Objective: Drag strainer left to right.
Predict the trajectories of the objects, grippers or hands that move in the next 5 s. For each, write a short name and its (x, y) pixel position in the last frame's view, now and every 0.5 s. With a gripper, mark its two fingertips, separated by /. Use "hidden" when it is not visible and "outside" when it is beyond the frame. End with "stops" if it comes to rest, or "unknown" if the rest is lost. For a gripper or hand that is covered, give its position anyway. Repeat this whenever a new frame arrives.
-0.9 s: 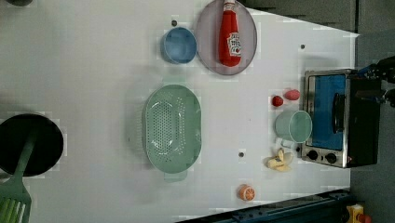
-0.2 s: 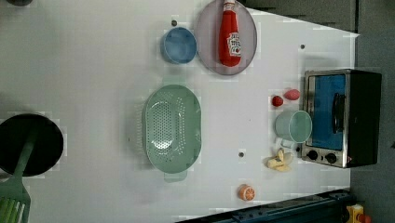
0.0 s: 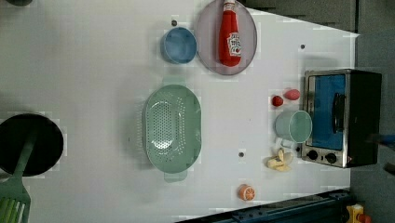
green oval strainer: (172, 129) (172, 129) (172, 129) (172, 129) (172, 129) (172, 129) (178, 128) (198, 129) (223, 125) (237, 123) (253, 122)
black robot gripper: (365, 139)/(383, 167) (239, 146)/(269, 168) (184, 129)/(202, 159) (172, 127)/(182, 157) (166, 123)/(171, 152) (173, 119)/(177, 148) (186, 115)/(188, 143) (205, 113)/(206, 141) (228, 111)/(230, 138) (243, 109)/(244, 134) (258, 109)/(259, 133)

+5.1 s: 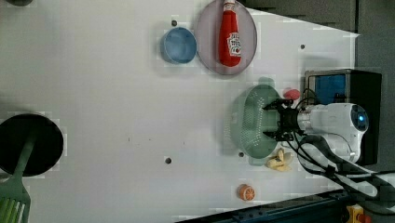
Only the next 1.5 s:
black robot gripper: (262, 108)/(262, 132) (270, 113)/(275, 138) (298, 112)/(310, 140) (329, 110)/(343, 142)

